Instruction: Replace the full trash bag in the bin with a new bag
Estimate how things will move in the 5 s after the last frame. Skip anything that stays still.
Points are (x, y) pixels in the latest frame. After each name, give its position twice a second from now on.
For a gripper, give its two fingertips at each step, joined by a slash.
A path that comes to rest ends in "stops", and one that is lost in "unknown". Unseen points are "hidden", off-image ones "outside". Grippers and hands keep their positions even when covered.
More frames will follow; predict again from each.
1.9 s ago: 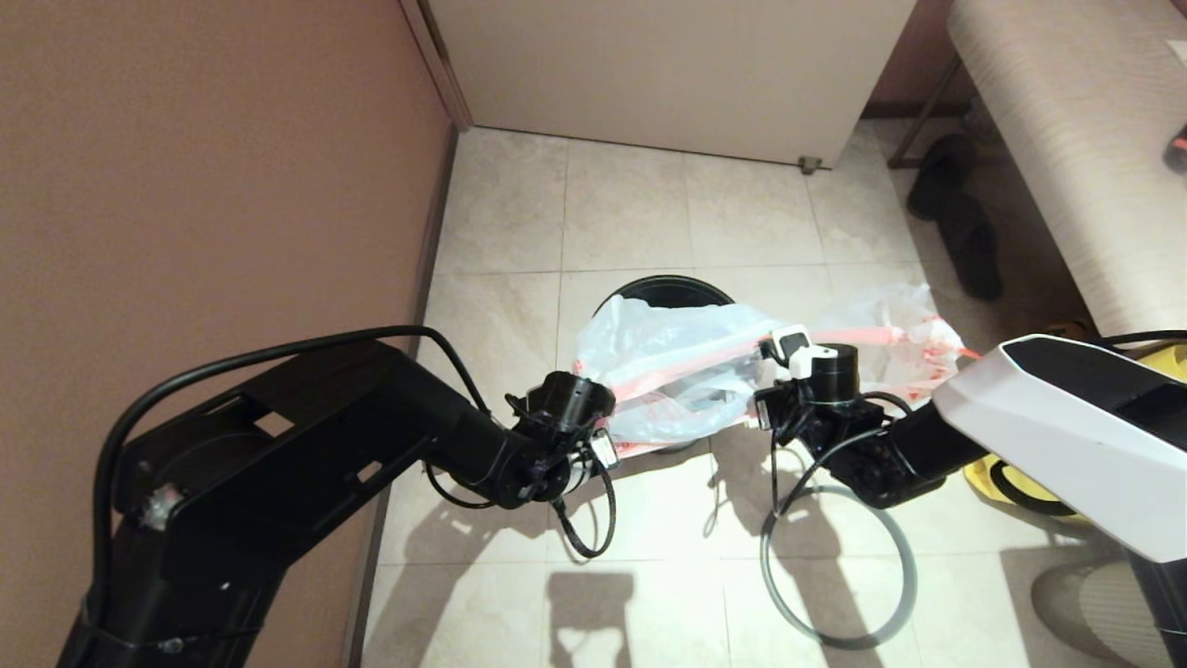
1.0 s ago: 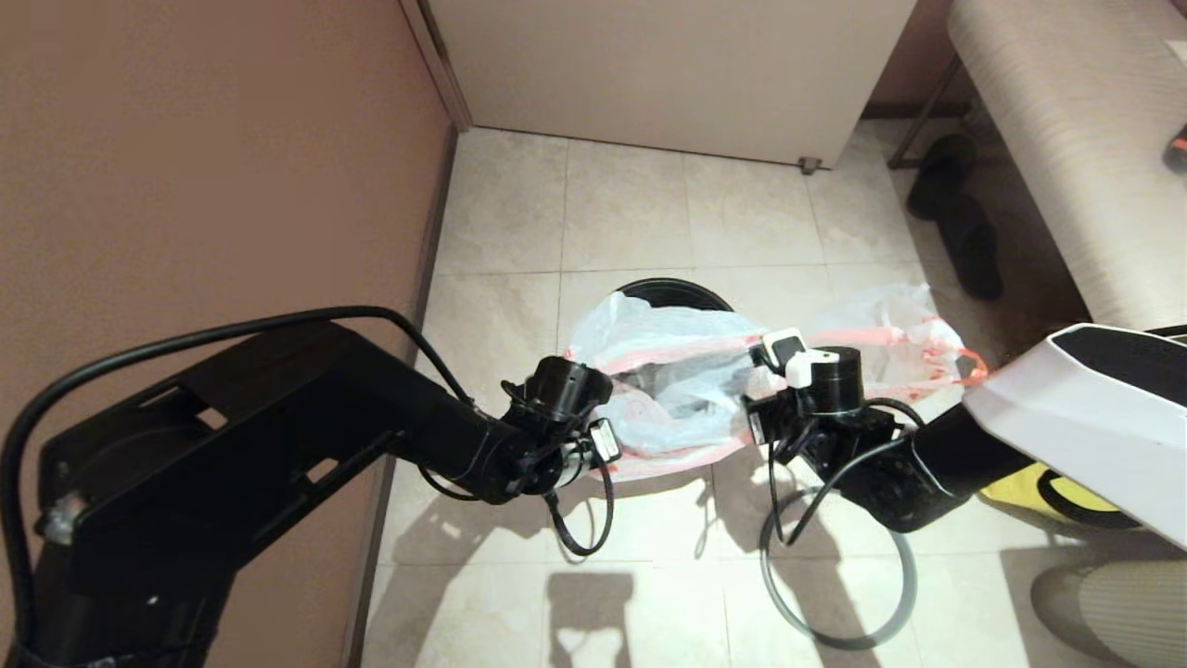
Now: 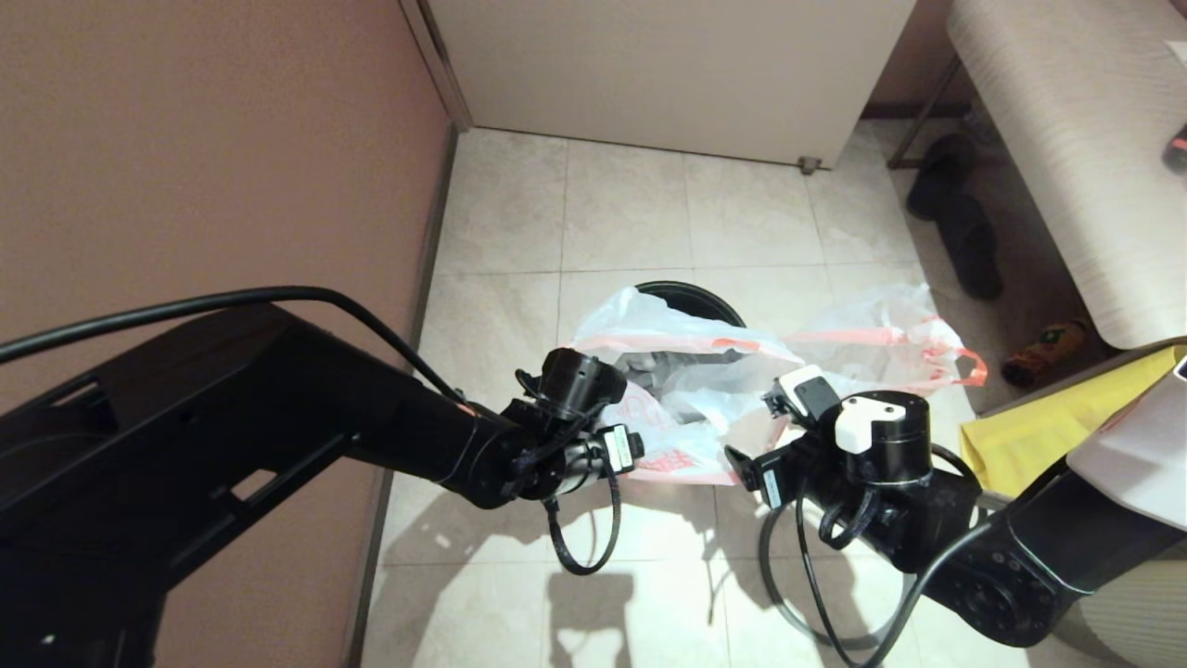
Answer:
white drawstring trash bag: (675, 388) (669, 390) (666, 392) (679, 392) (683, 392) (684, 392) (684, 392) (684, 391) (683, 389) (698, 424) (707, 439)
black round trash bin: (668, 380) (668, 382) (668, 382) (671, 382) (671, 382) (671, 382) (671, 382) (671, 382) (671, 381) (695, 411) (709, 425)
robot's left gripper: (568, 462)/(638, 447) (586, 487)/(659, 474) (598, 506)/(671, 499) (587, 481)/(664, 471) (581, 470)/(659, 455) (595, 458)/(638, 447) (617, 447)/(620, 446) (600, 441)/(642, 425) (614, 429)/(658, 413) (633, 428)/(641, 425) (630, 420)/(638, 417)
robot's right gripper: (729, 446)/(801, 417) (719, 445)/(793, 417) (711, 417)/(788, 394) (726, 475)/(807, 455) (776, 490)/(784, 488) (785, 484)/(787, 484) (787, 485)/(788, 485) (791, 470)/(793, 470) (792, 466)/(794, 465) (736, 493)/(738, 492) (718, 508)/(719, 507)

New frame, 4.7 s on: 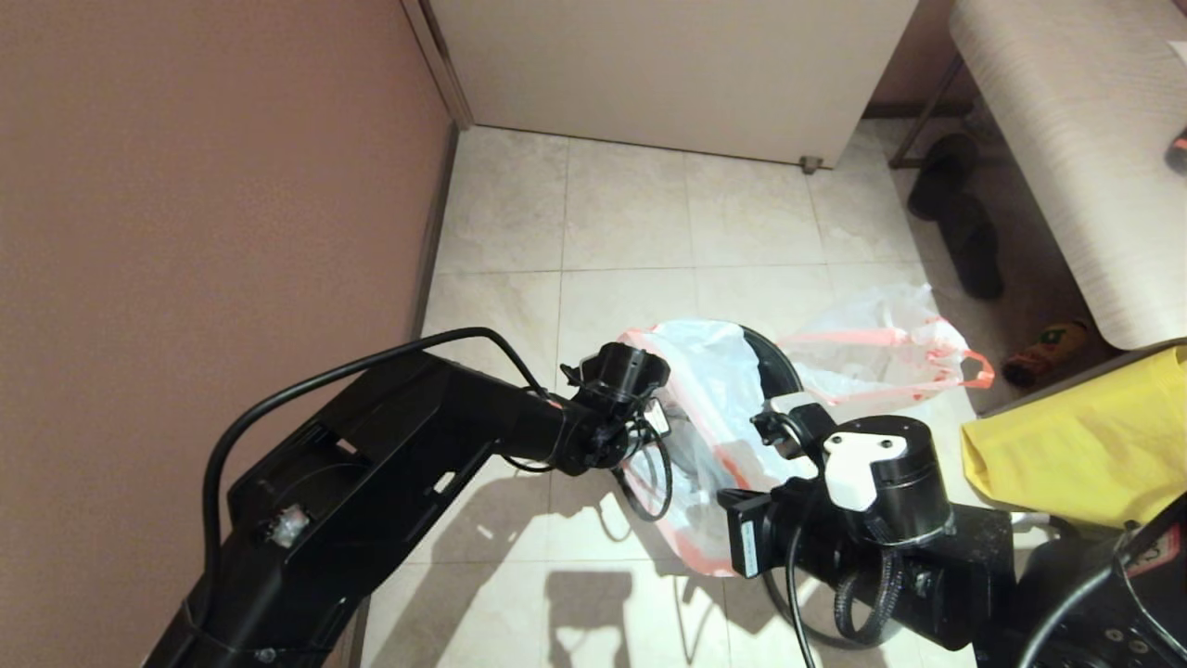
white drawstring trash bag: (707, 443) (707, 437) (704, 435) (704, 430) (710, 414) (720, 404) (731, 412) (738, 420) (749, 426) (757, 451) (758, 489)
black round trash bin: (709, 429) (709, 423) (706, 425) (707, 421) (714, 405) (725, 399) (734, 409) (738, 416) (750, 419) (757, 442) (756, 481)
robot's left gripper: (632, 426)/(640, 423) (630, 418)/(638, 415) (630, 417)/(637, 414) (626, 421)/(634, 418) (627, 411)/(635, 407) (637, 404)/(644, 399) (628, 437)/(637, 434) (635, 447)/(643, 444) (652, 464)/(661, 461) (658, 477)/(669, 475) (652, 491)/(661, 490)
robot's right gripper: (723, 492)/(725, 491) (723, 535)/(725, 534) (727, 519)/(729, 518) (751, 474)/(753, 474) (764, 497)/(766, 497) (772, 465)/(773, 464) (817, 442)/(818, 441) (833, 438)/(834, 438) (845, 413)/(847, 412) (858, 395)/(860, 395) (875, 399)/(877, 399)

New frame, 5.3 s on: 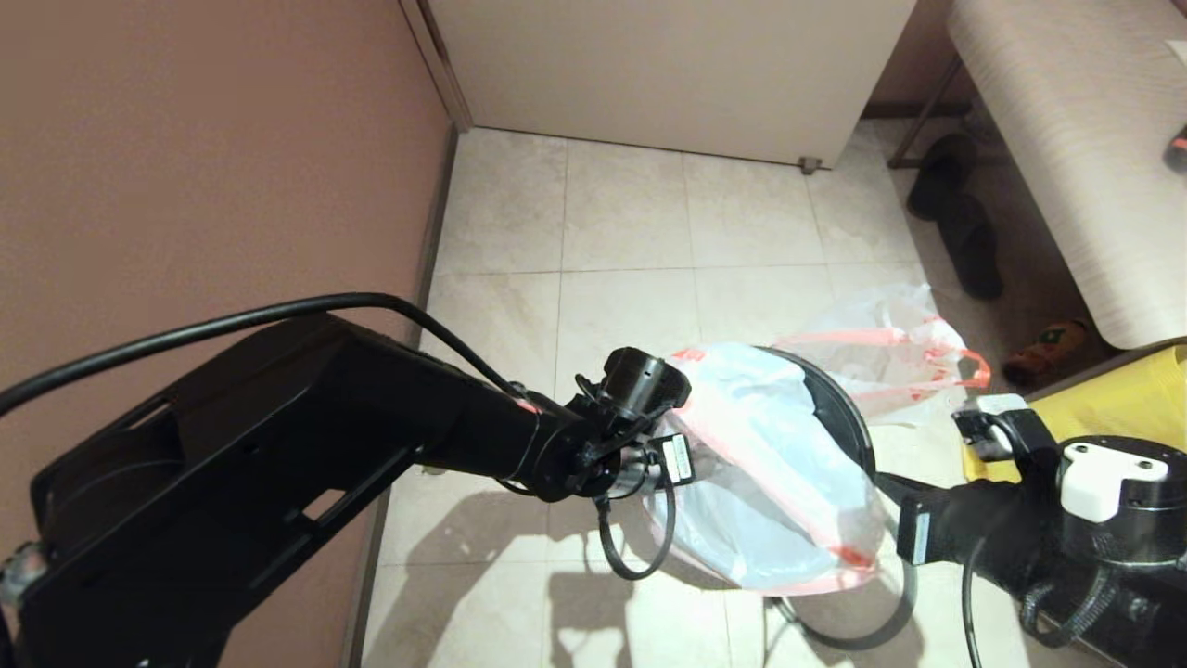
white drawstring trash bag: (764, 469) (777, 421) (790, 373) (792, 361) (794, 371) (802, 415) (806, 440) (805, 437) (810, 451) (815, 484) (820, 501)
black round trash bin: (762, 466) (775, 417) (788, 367) (784, 357) (784, 362) (794, 405) (799, 430) (799, 429) (803, 442) (808, 476) (814, 492)
robot's left gripper: (658, 471)/(667, 469) (667, 419)/(676, 417) (674, 398)/(684, 395) (679, 402)/(689, 399) (690, 427)/(701, 423) (690, 449)/(700, 447) (693, 457)/(704, 454) (695, 449)/(706, 446) (699, 478)/(711, 476) (696, 498)/(708, 497) (698, 498)/(710, 496)
robot's right gripper: (880, 473)/(881, 473) (873, 499)/(874, 499) (867, 475)/(869, 475) (898, 405)/(900, 405) (897, 385)/(899, 385) (897, 376)/(899, 376) (919, 374)/(920, 374) (909, 382)/(911, 382) (908, 361)/(910, 361) (887, 357)/(889, 357) (867, 375)/(869, 375)

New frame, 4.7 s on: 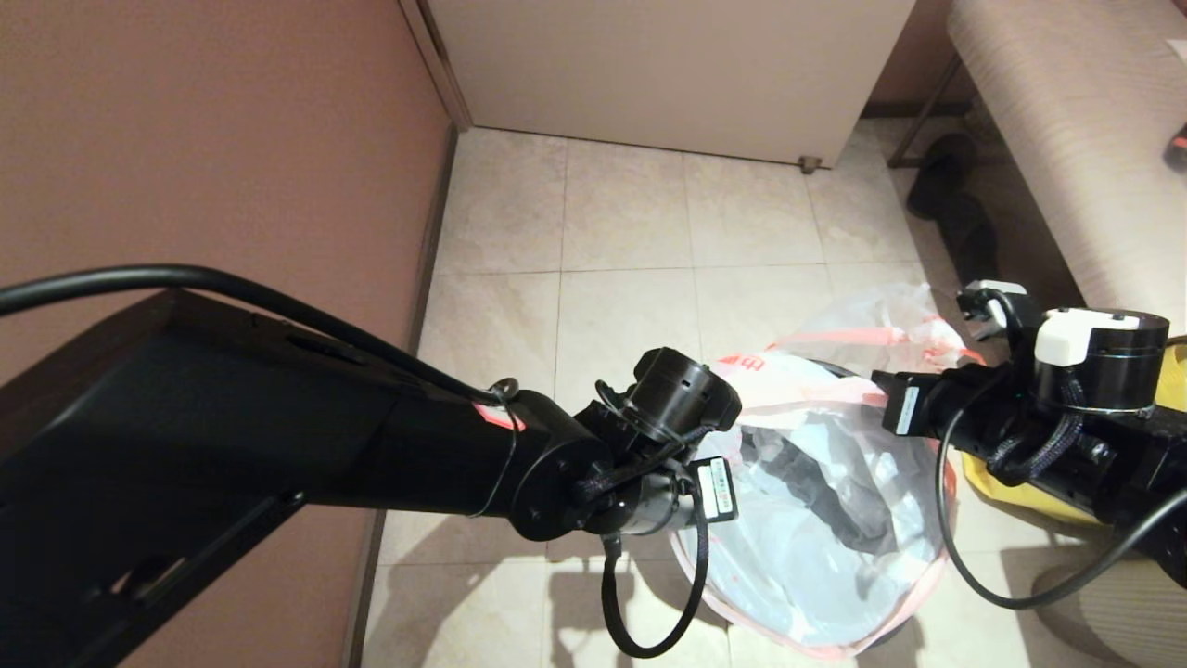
white drawstring trash bag: (816, 501) (809, 494) (746, 456) (691, 441) (675, 434) (666, 418) (671, 425) stops
black round trash bin: (810, 494) (804, 485) (742, 453) (691, 439) (675, 434) (666, 420) (671, 427) stops
robot's left gripper: (695, 498)/(707, 497) (700, 497)/(712, 496) (644, 465)/(653, 463) (609, 461)/(618, 459) (587, 449)/(594, 447) (581, 439)/(588, 437) (580, 446)/(587, 444) stops
robot's right gripper: (872, 377)/(874, 377) (874, 348)/(876, 348) (840, 368)/(841, 368) (797, 425)/(798, 425) (769, 425)/(770, 425) (751, 392)/(753, 391) (761, 436)/(762, 436) (744, 457)/(745, 457) (745, 474)/(747, 473) (731, 464)/(732, 463) (742, 468)/(744, 468)

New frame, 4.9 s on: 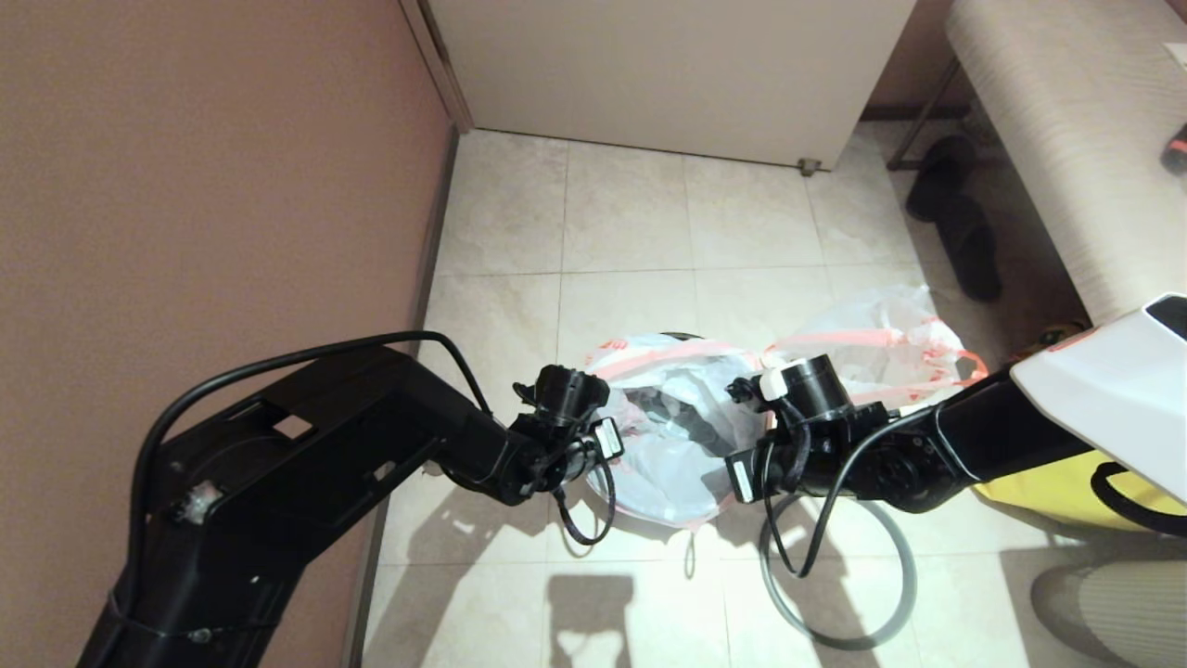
white drawstring trash bag: (675, 430) (673, 427) (673, 427) (673, 427) (667, 425) (661, 421) (665, 424) (676, 433) (683, 442) (691, 454) (699, 462)
black round trash bin: (675, 432) (673, 429) (673, 429) (673, 429) (667, 427) (661, 423) (665, 426) (675, 435) (681, 443) (689, 454) (697, 462)
robot's left gripper: (588, 446)/(595, 443) (588, 446)/(595, 444) (588, 446)/(595, 444) (587, 447)/(594, 444) (587, 446)/(594, 444) (587, 447)/(594, 444) (587, 447)/(594, 444) (593, 451)/(600, 448) (598, 457)/(605, 455) (607, 467)/(615, 465) (613, 469)/(620, 467)
robot's right gripper: (740, 466)/(741, 465) (763, 448)/(764, 447) (757, 439)/(759, 438) (771, 448)/(772, 448) (761, 445)/(762, 444) (750, 456)/(751, 455) (762, 443)/(763, 443) (765, 419)/(767, 418) (752, 395)/(753, 394) (755, 376)/(757, 376) (749, 391)/(750, 391)

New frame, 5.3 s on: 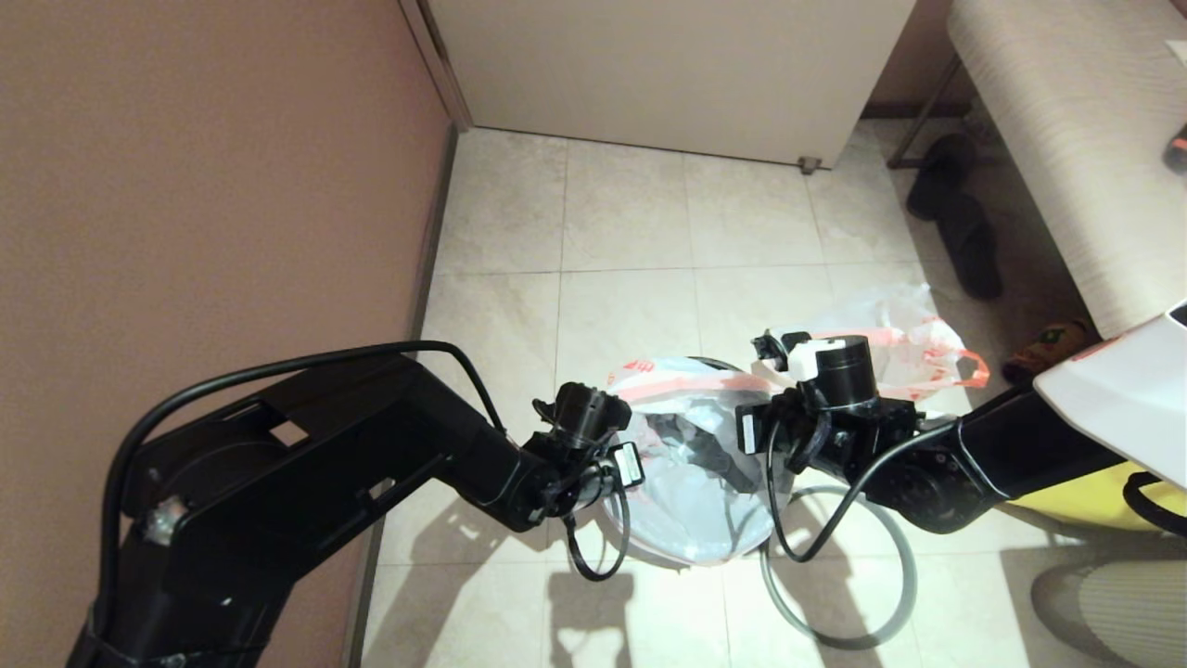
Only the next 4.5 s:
white drawstring trash bag: (699, 462) (699, 464) (701, 458) (706, 467) (708, 469) (711, 470) (715, 474) (722, 485) (741, 492) (741, 490)
black round trash bin: (697, 462) (697, 464) (699, 458) (704, 467) (706, 469) (707, 470) (712, 476) (720, 487) (739, 494) (740, 492)
robot's left gripper: (613, 469)/(620, 467) (612, 470)/(620, 468) (615, 471)/(623, 469) (617, 476)/(625, 474) (618, 474)/(626, 472) (619, 477)/(627, 475) (622, 481)/(630, 479) (628, 486)/(635, 484) (645, 490)/(653, 489) (646, 492)/(654, 491)
robot's right gripper: (749, 404)/(751, 404) (741, 393)/(742, 393) (745, 368)/(747, 368) (742, 373)/(744, 373) (732, 384)/(733, 384) (752, 362)/(753, 362) (754, 364)/(755, 364) (730, 378)/(731, 378) (724, 366)/(726, 366) (721, 385)/(723, 384)

